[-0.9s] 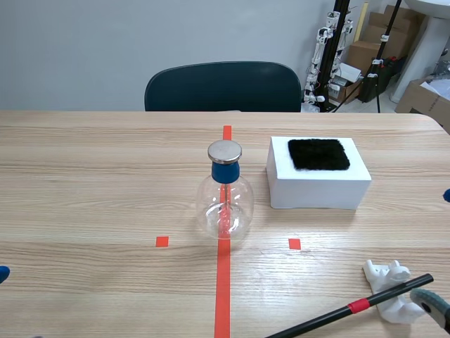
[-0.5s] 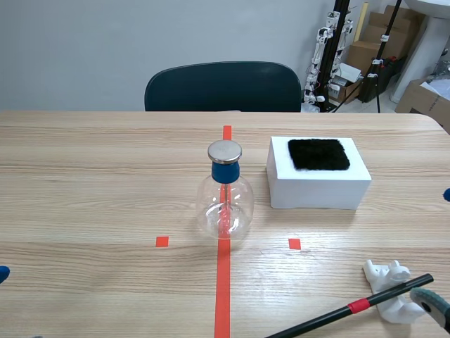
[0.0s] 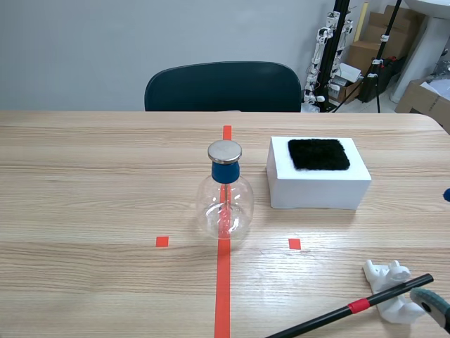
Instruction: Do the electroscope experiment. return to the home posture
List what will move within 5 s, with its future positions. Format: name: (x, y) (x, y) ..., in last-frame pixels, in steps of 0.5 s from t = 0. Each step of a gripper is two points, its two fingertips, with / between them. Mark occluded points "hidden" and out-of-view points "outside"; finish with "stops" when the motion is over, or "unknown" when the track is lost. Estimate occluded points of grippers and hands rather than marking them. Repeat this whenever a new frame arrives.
robot's left gripper: outside outside (18, 201)/(55, 307) (48, 201)/(89, 298) (43, 197)/(87, 290) stops
robot's right gripper: (425, 294)/outside (376, 280)/(402, 178) (313, 296)/(350, 197) (325, 231)/(379, 169) (329, 254)/(386, 194) (334, 255)/(393, 197) stops

